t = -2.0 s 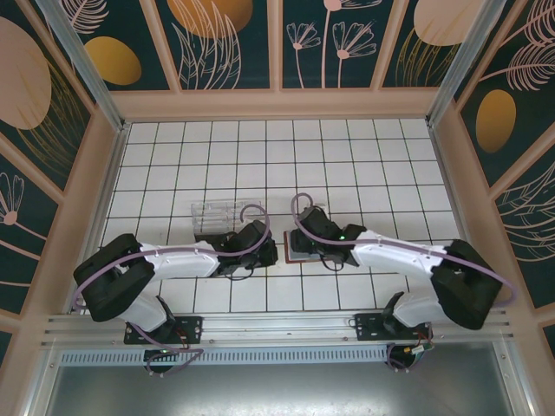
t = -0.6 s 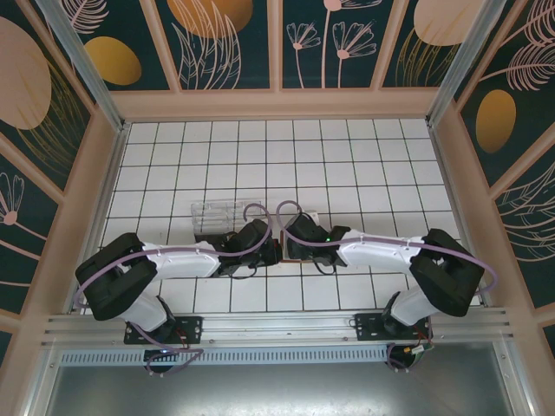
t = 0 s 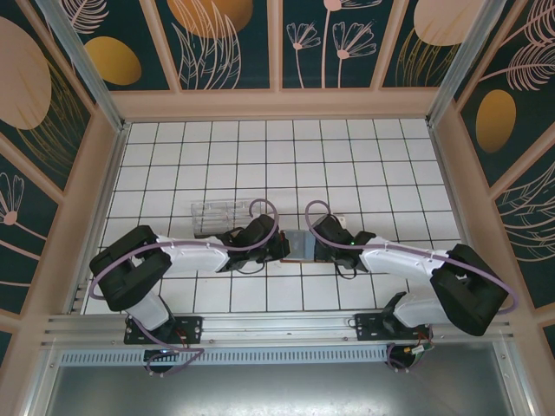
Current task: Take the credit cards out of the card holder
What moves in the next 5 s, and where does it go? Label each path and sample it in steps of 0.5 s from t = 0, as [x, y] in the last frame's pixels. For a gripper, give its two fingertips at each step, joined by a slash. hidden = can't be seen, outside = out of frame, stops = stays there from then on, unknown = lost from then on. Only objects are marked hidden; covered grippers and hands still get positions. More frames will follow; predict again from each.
robot's left gripper: [288, 246]/[288, 246] [284, 247]/[290, 246] [284, 250]/[291, 248] [288, 250]/[296, 249] [290, 249]/[307, 246] [292, 248]/[313, 245] stops
robot's right gripper: [324, 247]/[324, 247] [323, 248]/[323, 248] [322, 248]/[323, 248] [321, 248]/[321, 248] [320, 247]/[320, 247] [325, 245]/[331, 245] [327, 245]/[335, 246] stops

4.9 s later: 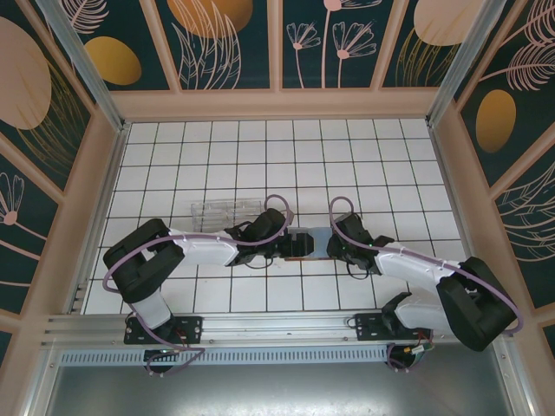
robot's left gripper: [291, 246]/[312, 244] [287, 243]/[309, 240] [287, 246]/[309, 243] [290, 247]/[312, 245] [292, 246]/[316, 244] [293, 246]/[315, 244] [291, 246]/[313, 244] [294, 240]/[296, 240] [290, 246]/[291, 246] stops
robot's right gripper: [332, 245]/[338, 247] [331, 246]/[336, 247] [331, 246]/[336, 247] [331, 246]/[336, 247] [331, 246]/[336, 247] [331, 245]/[336, 247] [333, 233]/[338, 234] [311, 234]/[314, 235] [307, 240]/[310, 241] [306, 241]/[307, 241] [313, 243]/[313, 243]

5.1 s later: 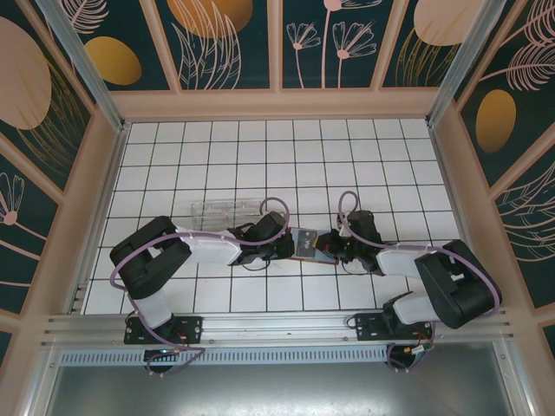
black VIP credit card: [306, 244] [306, 244] [306, 244] [309, 244] [310, 244] [311, 245] [318, 245] [329, 239] [331, 228] [325, 217] [319, 206]
robot's left gripper: [291, 246]/[292, 246] [291, 246]/[291, 246] [301, 240]/[301, 240] [298, 242]/[299, 242] [298, 242]/[299, 242] [298, 242]/[299, 242] [298, 242]/[298, 242] [298, 242]/[298, 242] [279, 216]/[304, 211] [289, 211]/[297, 208] [304, 209]/[307, 208]
robot's right gripper: [315, 243]/[315, 243] [315, 244]/[316, 244] [314, 243]/[314, 243] [317, 244]/[317, 244] [318, 244]/[319, 245] [319, 245]/[319, 245] [326, 246]/[326, 246] [340, 239]/[340, 239] [341, 226]/[341, 227] [334, 214]/[335, 214] [331, 208]/[331, 208]

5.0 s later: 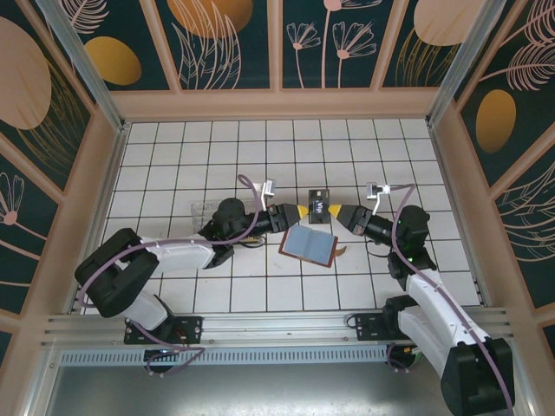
black VIP credit card: [319, 206] [315, 209] [286, 205] [249, 196] hidden hidden hidden hidden hidden hidden hidden
robot's left gripper: [304, 209]/[307, 208] [309, 209]/[309, 209] [285, 204]/[285, 204] [236, 197]/[237, 197] [219, 217]/[219, 217] [219, 236]/[219, 237] [208, 254]/[208, 255] [207, 242]/[207, 242] [209, 240]/[209, 241] [207, 242]/[207, 246] [206, 232]/[208, 243]
robot's right gripper: [331, 208]/[331, 208] [326, 210]/[326, 210] [323, 208]/[336, 208] [314, 212]/[333, 209] [320, 210]/[340, 206] [320, 210]/[340, 206] [321, 211]/[340, 208] [318, 214]/[337, 210] stops

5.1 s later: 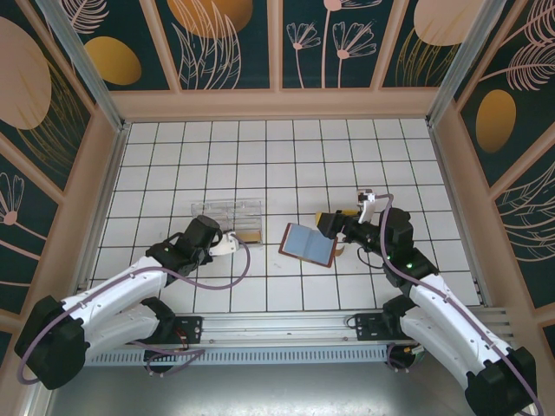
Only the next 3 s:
robot's left gripper: [205, 229]/[208, 241] [207, 214]/[215, 231] [194, 172]/[228, 180] [131, 179]/[163, 166] [129, 204]/[157, 189] [136, 195]/[165, 184] [146, 192]/[176, 186]
robot's right gripper: [317, 215]/[336, 211] [317, 215]/[336, 211] [330, 200]/[355, 206] [354, 178]/[385, 187] [390, 183]/[421, 193] [382, 188]/[411, 195] [377, 188]/[407, 193]

